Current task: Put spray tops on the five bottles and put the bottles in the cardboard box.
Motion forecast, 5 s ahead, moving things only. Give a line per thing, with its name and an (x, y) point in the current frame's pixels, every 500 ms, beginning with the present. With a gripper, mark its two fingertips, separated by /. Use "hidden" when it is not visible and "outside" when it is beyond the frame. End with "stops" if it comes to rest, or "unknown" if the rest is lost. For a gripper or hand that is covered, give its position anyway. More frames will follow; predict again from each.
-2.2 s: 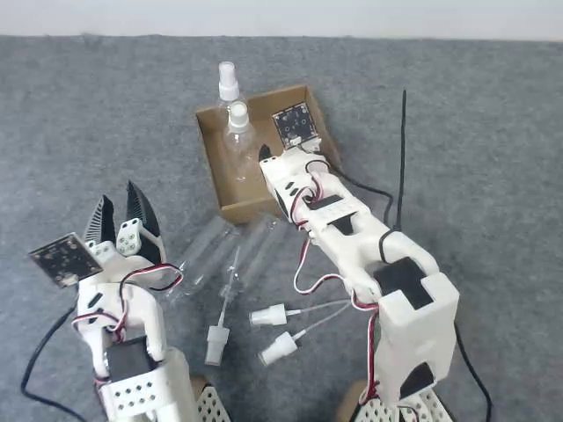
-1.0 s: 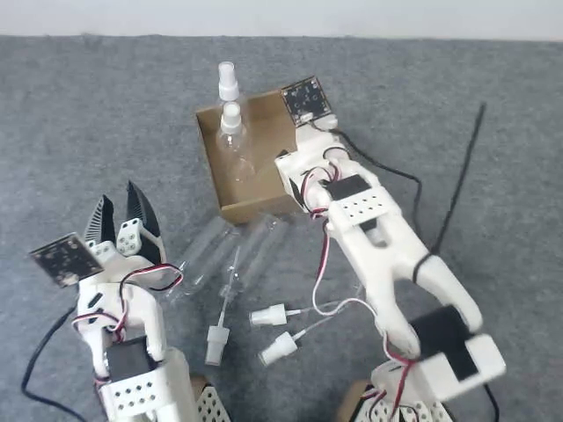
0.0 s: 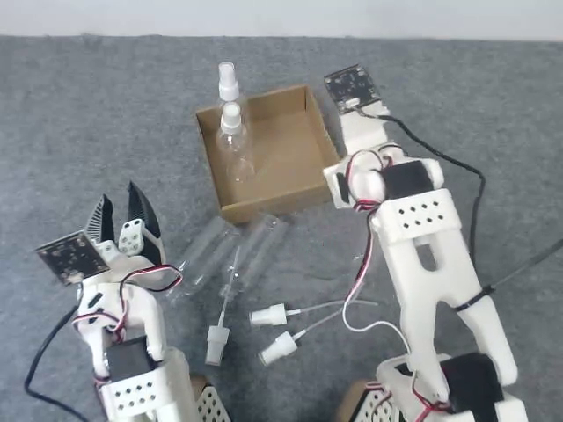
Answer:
clear plastic bottle: (384, 281) (383, 281) (380, 281) (376, 281) (376, 282) (380, 274) (387, 257) stops
white spray top with tube: (298, 335) (297, 333) (291, 326) stops
right gripper: (333, 171)/(363, 161) (347, 186)/(375, 178) (367, 208)/(392, 200) (394, 240)/(413, 223) (406, 266)/(422, 242) (413, 283)/(427, 251) (406, 280)/(427, 244) (391, 272)/(416, 237) (377, 269)/(401, 234) (373, 267)/(394, 232) (373, 266)/(392, 234)

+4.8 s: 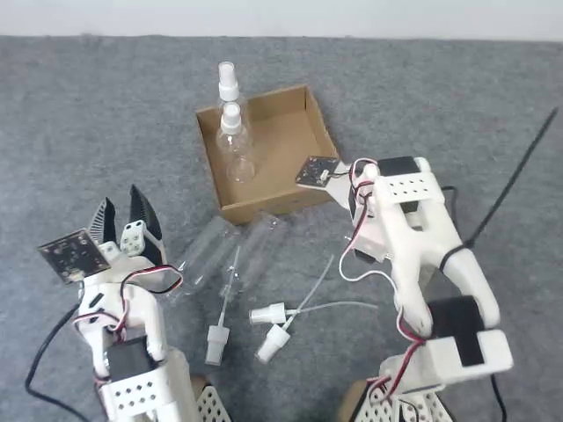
clear plastic bottle: (390, 255) (390, 255) (391, 255) (389, 253) (374, 245) (359, 237) (367, 222) (402, 206) (414, 202) (419, 202) (426, 202)
left gripper: (106, 197)/(133, 184) (106, 197)/(133, 184) (106, 197)/(133, 184) (106, 197)/(133, 184) (106, 197)/(133, 184) (106, 197)/(133, 184) (111, 204)/(145, 188) (150, 214)/(195, 211) (206, 226)/(250, 242) (237, 244)/(278, 267) (251, 264)/(290, 289)
right gripper: (373, 266)/(392, 233) (373, 266)/(392, 235) (374, 267)/(392, 236) (371, 267)/(391, 237) (359, 259)/(383, 233) (347, 252)/(375, 229) (353, 235)/(386, 220) (384, 216)/(419, 210) (395, 211)/(431, 208) (399, 210)/(435, 209) (406, 210)/(442, 209)

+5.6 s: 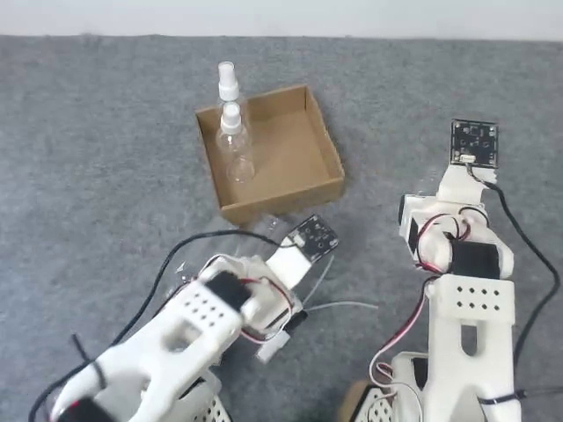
white spray top with tube: (296, 311) (294, 297) (292, 288) (266, 283) (234, 278) (181, 276) (148, 297) (129, 318) (129, 323) stops
white spray top with tube: (289, 324) (283, 319) (274, 313) (252, 306) (227, 298) (180, 299) (147, 318) (130, 344) stops
white spray top with tube: (221, 321) (221, 321) (221, 321) (217, 320) (213, 318) (191, 307) (168, 303) (152, 311) stops
left gripper: (268, 288)/(305, 315) (268, 295)/(290, 315) (270, 300)/(282, 311) (252, 294)/(263, 302) (229, 285)/(240, 292) (173, 280)/(186, 282) (131, 293)/(145, 291) (84, 313)/(99, 309) (49, 332)/(64, 326) (37, 324)/(58, 320) (63, 302)/(93, 308)

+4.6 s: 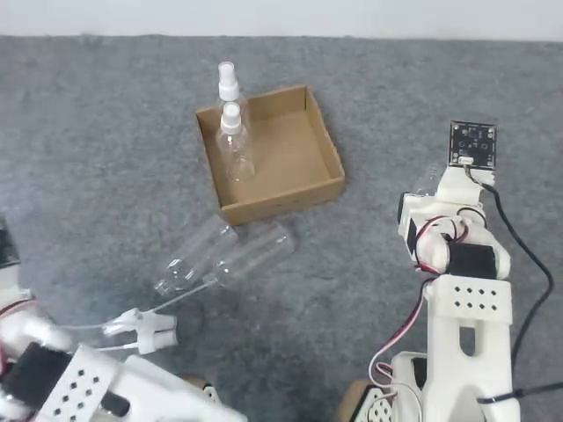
white spray top with tube: (129, 324) (129, 324) (129, 324) (129, 324) (129, 324) (130, 327) (131, 331) (131, 335) (130, 338) (130, 335) (132, 329)
white spray top with tube: (131, 345) (131, 345) (131, 345) (131, 345) (131, 345) (131, 346) (132, 348) (133, 351) (133, 354) (132, 355) (139, 367)
white spray top with tube: (148, 313) (148, 313) (148, 313) (148, 313) (148, 313) (148, 312) (148, 309) (148, 309) (147, 309) (146, 306) (142, 298)
left gripper: (35, 321)/(58, 317) (70, 297)/(101, 306) (108, 292)/(140, 317) (121, 296)/(152, 326) (127, 305)/(156, 337) (129, 308)/(154, 340) (126, 303)/(148, 332) (119, 299)/(141, 328) (115, 299)/(137, 327) (126, 314)/(147, 342) (133, 316)/(147, 337)

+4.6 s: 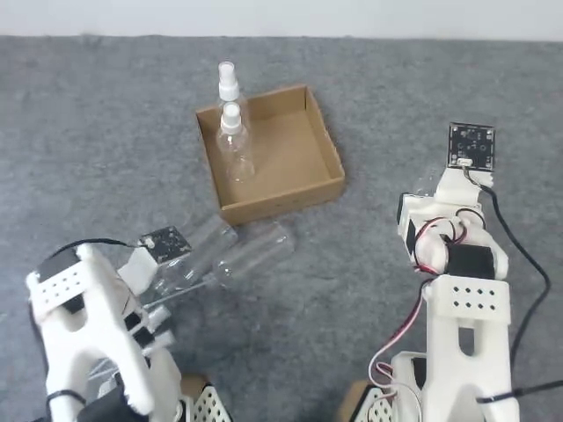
clear plastic bottle: (433, 201) (433, 201) (433, 201) (433, 201) (432, 201) (430, 202) (428, 203) (426, 203) (423, 203) stops
white spray top with tube: (130, 334) (132, 328) (122, 317) (113, 306) (103, 293) (97, 282) (100, 268) (107, 224) (114, 179) (133, 178) (142, 185)
white spray top with tube: (132, 355) (141, 370) (139, 363) (138, 357) stops
white spray top with tube: (145, 306) (141, 295) stops
left gripper: (128, 316)/(149, 345) (135, 316)/(146, 335) (127, 306)/(138, 323) (119, 295)/(130, 312) (109, 281)/(120, 298) (102, 268)/(116, 283) (103, 254)/(121, 266) (105, 213)/(126, 217) (106, 171)/(132, 168) (123, 164)/(149, 159) (126, 169)/(155, 161)
right gripper: (412, 207)/(449, 209) (412, 207)/(449, 209) (412, 207)/(449, 209) (412, 207)/(449, 209) (411, 207)/(448, 209) (408, 207)/(446, 209) (406, 207)/(445, 209) (404, 207)/(443, 208) (401, 206)/(441, 207) stops

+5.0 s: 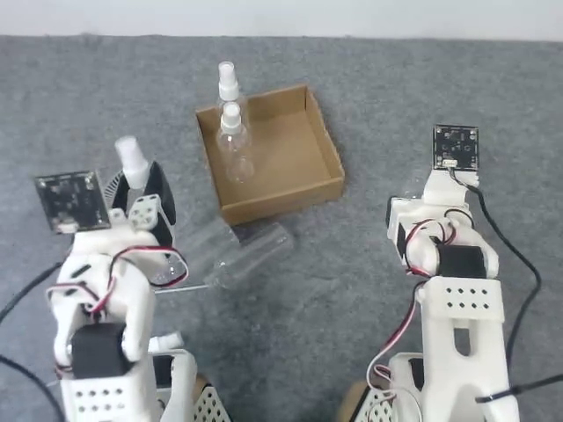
clear plastic bottle: (420, 202) (416, 203) (395, 210) (359, 222) (331, 235) (310, 247) (288, 259) (281, 263) (277, 265) stops
white spray top with tube: (142, 185) (164, 195) (163, 195) (163, 195) (164, 194) (176, 189) (188, 183) (195, 184) (202, 186) (208, 188) (210, 191)
left gripper: (126, 169)/(155, 161) (149, 178)/(179, 171) (148, 179)/(179, 171) (147, 180)/(178, 171) (147, 179)/(180, 169) (157, 172)/(191, 163) (167, 166)/(203, 157) (174, 165)/(211, 158) (181, 167)/(218, 160) (187, 169)/(225, 163) (192, 173)/(228, 169)
right gripper: (398, 205)/(437, 206) (394, 204)/(434, 205) (370, 206)/(412, 203) (335, 223)/(377, 209) (308, 240)/(347, 219) (288, 254)/(322, 227) (267, 267)/(298, 235) (259, 272)/(288, 238) (254, 274)/(283, 239) (250, 275)/(278, 240) (250, 275)/(278, 240)

